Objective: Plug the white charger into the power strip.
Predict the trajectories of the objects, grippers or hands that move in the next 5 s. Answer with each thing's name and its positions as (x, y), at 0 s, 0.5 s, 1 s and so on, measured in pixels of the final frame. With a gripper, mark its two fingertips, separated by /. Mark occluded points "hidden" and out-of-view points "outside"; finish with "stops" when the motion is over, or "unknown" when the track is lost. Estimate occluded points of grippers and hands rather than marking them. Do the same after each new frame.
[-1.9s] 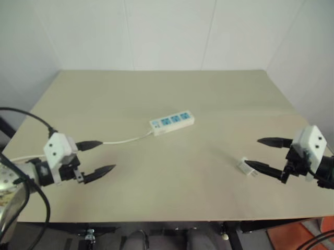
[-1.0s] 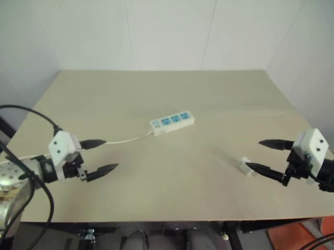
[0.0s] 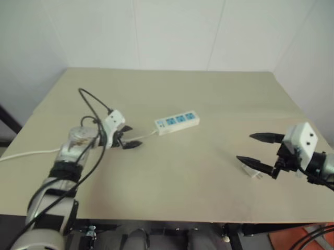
white power strip with blue sockets: (176, 123) (176, 123) (171, 130) (177, 158) (179, 165) (181, 164) (183, 165) (185, 171) (188, 179) stops
left gripper: (133, 129)/(143, 143) (143, 131)/(149, 141) (143, 145)/(145, 149) (139, 168)/(139, 180) (156, 151)/(160, 171) (165, 152)/(172, 173) (168, 157)/(175, 177) (168, 162)/(173, 182) (173, 166)/(175, 188) stops
right gripper: (249, 136)/(236, 156) (248, 139)/(234, 161) (247, 140)/(233, 161) (244, 139)/(231, 161) (242, 141)/(230, 163) (242, 141)/(229, 164) (242, 140)/(229, 162) (245, 131)/(233, 153) (235, 141)/(231, 149) (240, 156)/(238, 161) (240, 165)/(238, 170)

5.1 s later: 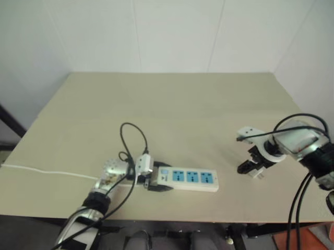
white charger: (255, 170) (255, 170) (239, 107) (196, 144) (180, 160) (176, 165) (175, 167) (175, 168) (177, 170) (177, 170) (174, 171)
left gripper: (172, 166)/(174, 189) (172, 166)/(174, 189) (172, 167)/(174, 189) (171, 167)/(173, 189) (171, 167)/(173, 189) (170, 167)/(172, 189) (170, 167)/(172, 189) (170, 167)/(172, 189) (170, 168)/(172, 190) (170, 168)/(172, 190) (166, 169)/(169, 191)
right gripper: (240, 167)/(237, 172) (242, 166)/(240, 171) (228, 102)/(225, 104) (191, 136)/(187, 142) (175, 152)/(171, 160) (172, 157)/(168, 165) (170, 159)/(167, 169) (171, 160)/(167, 170) (173, 162)/(170, 172) (173, 162)/(170, 173) (180, 160)/(178, 181)

